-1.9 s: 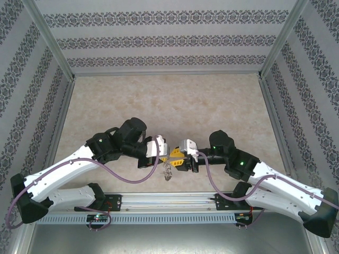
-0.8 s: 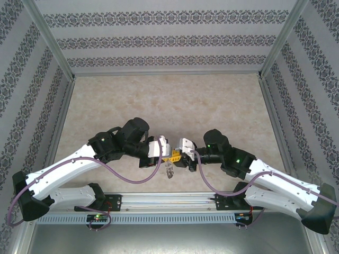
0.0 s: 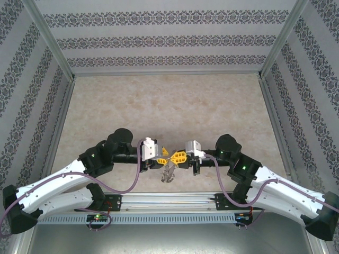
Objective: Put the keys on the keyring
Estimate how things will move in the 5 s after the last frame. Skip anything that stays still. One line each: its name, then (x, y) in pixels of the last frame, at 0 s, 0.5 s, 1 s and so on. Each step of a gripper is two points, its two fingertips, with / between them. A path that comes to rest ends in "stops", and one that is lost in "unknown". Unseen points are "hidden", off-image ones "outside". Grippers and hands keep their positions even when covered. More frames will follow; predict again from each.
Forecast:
robot's left gripper: (168, 155)/(169, 161) (170, 155)/(170, 160) (169, 156)/(169, 160) (169, 155)/(169, 159) (168, 154)/(169, 159) (169, 153)/(169, 159) (169, 153)/(169, 160) (172, 155)/(172, 155) (171, 153)/(171, 153) (170, 158)/(170, 158) (169, 158)/(169, 158)
robot's right gripper: (171, 160)/(171, 160) (171, 159)/(171, 159) (172, 159)/(172, 159) (172, 158)/(172, 158) (173, 158)/(173, 158) (173, 156)/(173, 156) (173, 154)/(173, 154) (174, 157)/(174, 151) (178, 156)/(179, 149) (172, 161)/(172, 155) (169, 158)/(169, 158)

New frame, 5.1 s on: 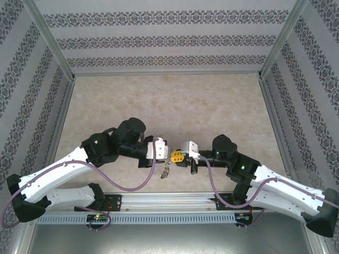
metal keyring plate with rings: (167, 165) (174, 166) (173, 166) (172, 168) (173, 167) (173, 166) (169, 168) (171, 168) (173, 167) stops
robot's left gripper: (169, 158)/(169, 158) (168, 157)/(167, 163) (172, 157)/(171, 164) (172, 157)/(172, 163) (173, 159)/(173, 159) (171, 160)/(171, 160) (170, 162)/(170, 162) (171, 162)/(171, 162) (171, 161)/(171, 161) (170, 156)/(170, 165) (173, 157)/(172, 163)
robot's right gripper: (170, 158)/(170, 158) (175, 161)/(175, 161) (174, 160)/(174, 160) (174, 160)/(174, 160) (175, 160)/(175, 159) (180, 162)/(181, 154) (175, 163)/(176, 156) (173, 163)/(173, 158) (173, 161)/(173, 161) stops

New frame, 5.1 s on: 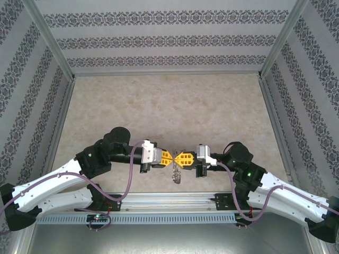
metal keyring plate with rings: (176, 167) (173, 166) (167, 166) (162, 165) (160, 162) (159, 162) (159, 163) (159, 162) (158, 162) (158, 161) (160, 165)
red-headed key: (181, 153) (181, 153) (181, 153) (181, 153) hidden hidden (181, 154) (181, 154) (181, 154) hidden (174, 156)
robot's left gripper: (172, 159)/(172, 161) (171, 160)/(171, 160) (165, 164)/(165, 164) (160, 160)/(160, 160) (158, 158)/(158, 158) (157, 156)/(157, 156) (156, 156)/(157, 156) (156, 156)/(156, 156) (156, 156)/(156, 156) (157, 157)/(157, 157) (159, 158)/(159, 158)
robot's right gripper: (175, 161)/(175, 161) (176, 167)/(178, 152) (184, 144)/(190, 134) (182, 149)/(188, 145) (176, 150)/(181, 147) (175, 152)/(180, 149) (172, 152)/(176, 148) (175, 152)/(178, 149) (176, 151)/(176, 151) (177, 148)/(177, 148) (175, 154)/(175, 154)

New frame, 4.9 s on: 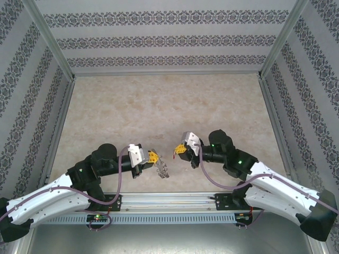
metal keyring plate with rings: (160, 164) (162, 170) stops
red-headed key: (174, 154) (173, 165) (169, 166) (166, 166) stops
robot's left gripper: (158, 158)/(158, 158) (160, 163)/(160, 163) stops
robot's right gripper: (175, 151)/(175, 151) (173, 165)/(173, 165) (167, 167)/(167, 167) stops

